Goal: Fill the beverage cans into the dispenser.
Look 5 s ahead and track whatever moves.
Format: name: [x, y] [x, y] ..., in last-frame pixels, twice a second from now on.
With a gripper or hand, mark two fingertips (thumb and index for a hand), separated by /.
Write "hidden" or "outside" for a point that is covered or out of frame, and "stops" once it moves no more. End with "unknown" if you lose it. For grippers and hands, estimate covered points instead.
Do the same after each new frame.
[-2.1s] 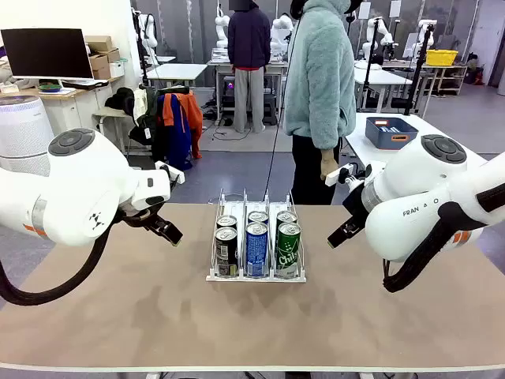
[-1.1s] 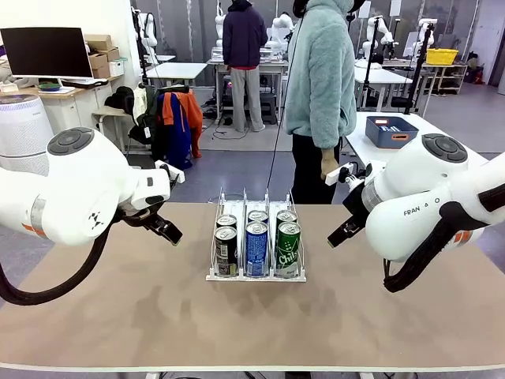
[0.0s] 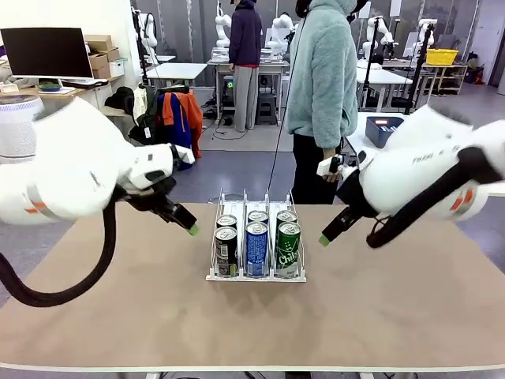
robot's left gripper: [194, 230]/[171, 217] [156, 187]/[145, 172] [132, 155]/[122, 140] [139, 162]/[129, 146] [124, 124]/[119, 108] [121, 85]/[113, 67] [125, 81]/[116, 61] [125, 77]/[116, 57] stops
robot's right gripper: [343, 224]/[323, 239] [367, 172]/[352, 185] [391, 128]/[378, 141] [388, 130]/[376, 143] [398, 87]/[386, 95] [406, 45]/[390, 54] [410, 39]/[391, 48] [411, 37]/[392, 45] [416, 35]/[397, 38] [428, 35]/[407, 41] [428, 35]/[407, 41]

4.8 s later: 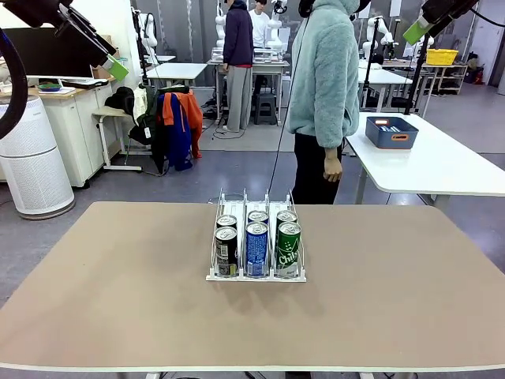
robot's left gripper: [125, 77]/[116, 57] [125, 73]/[116, 53] [130, 44]/[126, 28] [126, 30]/[127, 15] stops

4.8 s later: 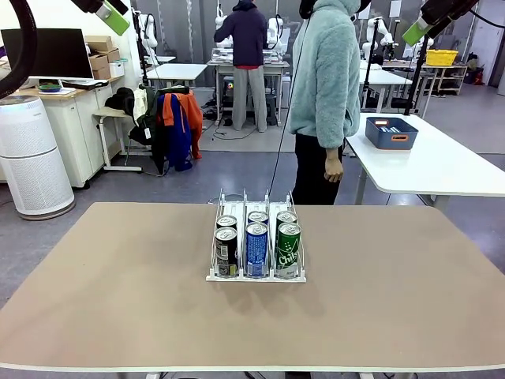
blue plastic bin: [391, 133] [391, 133] [391, 133] [388, 129] [375, 124] [356, 118] [309, 123] [261, 128] [246, 133] [240, 137] [241, 135]
black beverage can: [388, 131] [388, 131] hidden hidden hidden [348, 117] hidden hidden hidden [237, 132] [238, 129]
hand on the left: [342, 174]/[337, 180] [345, 167]/[339, 174] [380, 146]/[376, 154] [400, 131]/[395, 140] [373, 122]/[368, 132] [332, 110]/[329, 122] [277, 111]/[273, 124] [221, 112]/[216, 126] [203, 117]/[199, 130] [195, 123]/[191, 134] [215, 120]/[212, 130]
hand on the right: outside outside outside outside outside [376, 103]/[380, 107] [339, 109]/[343, 117] [302, 115]/[306, 128] [290, 118]/[295, 131] [284, 120]/[290, 132] [283, 115]/[293, 131]

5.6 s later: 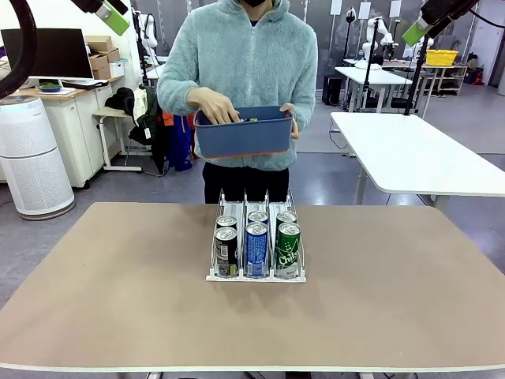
black beverage can: [239, 126] [236, 105] [169, 64] [146, 63] [138, 72] [136, 79] [138, 82] [139, 83] [140, 83] [140, 82] [137, 78]
hand on the left: [238, 116]/[238, 124] [238, 100]/[241, 109] [162, 69]/[176, 78] [149, 69]/[149, 79] [156, 77]/[134, 88] [160, 82]/[130, 93] [160, 83]/[131, 97] [161, 82]/[132, 98] [162, 82]/[133, 97] [161, 82]/[132, 96] [158, 79]/[129, 92]
hand on the right: [282, 109]/[295, 130] [282, 109]/[296, 129] [287, 108]/[300, 128] [288, 107]/[300, 127] [287, 106]/[299, 125] [290, 107]/[301, 127] [292, 108]/[303, 128] stops
robot's left gripper: [126, 31]/[127, 16] [126, 31]/[127, 16] [126, 31]/[127, 16] [126, 31]/[127, 16] [126, 31]/[127, 16] [126, 36]/[126, 19] [115, 55]/[112, 34] [112, 56]/[108, 34] [115, 57]/[110, 35] [124, 67]/[114, 48] [129, 78]/[119, 60]

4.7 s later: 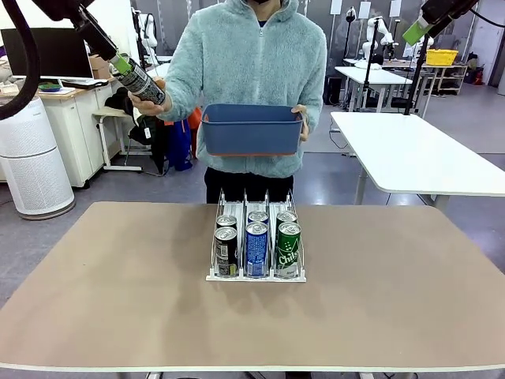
hand on the left: [160, 81]/[131, 95] [156, 77]/[128, 91] [155, 77]/[126, 91] [155, 77]/[126, 90] [154, 76]/[126, 90] [154, 75]/[125, 89] [153, 75]/[125, 89] [153, 75]/[125, 89] [153, 75]/[125, 89] [153, 75]/[125, 89] [158, 64]/[116, 96]
robot's left gripper: [127, 72]/[116, 53] [131, 81]/[120, 63] [134, 81]/[122, 64] [136, 81]/[124, 63] [137, 80]/[130, 69] stops

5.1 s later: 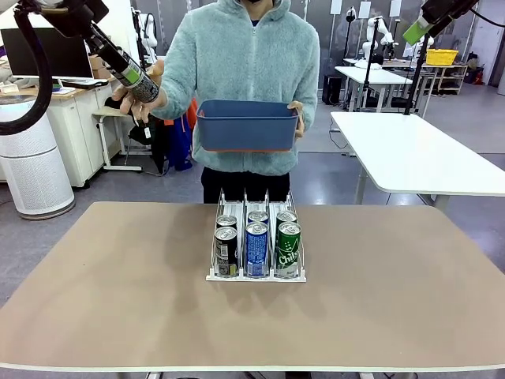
blue plastic bin: [247, 126] [242, 122] [245, 120] [252, 120] stops
black beverage can: [133, 77] [133, 77] [133, 77] [138, 82] [147, 116] [153, 132] [163, 151] [176, 172] [188, 193] [204, 208] [223, 229]
hand on the left: [159, 62]/[114, 97] [154, 54]/[103, 90] [186, 92]/[180, 131] [213, 98]/[204, 123] [213, 95]/[205, 119] [214, 95]/[206, 119] [214, 95]/[207, 119] [216, 95]/[208, 120] [217, 95]/[209, 120] [216, 96]/[208, 120] outside
hand on the right: [289, 107]/[301, 126] [282, 104]/[294, 125] [286, 99]/[298, 122] [294, 98]/[305, 121] stops
robot's left gripper: [136, 80]/[129, 69] [136, 80]/[129, 69] [136, 80]/[129, 69] [143, 85]/[135, 74] [154, 118]/[142, 107] [162, 139]/[152, 127] [169, 150]/[157, 137] [190, 191]/[174, 175] [201, 203]/[186, 187] [209, 208]/[193, 193] [233, 234]/[218, 219]

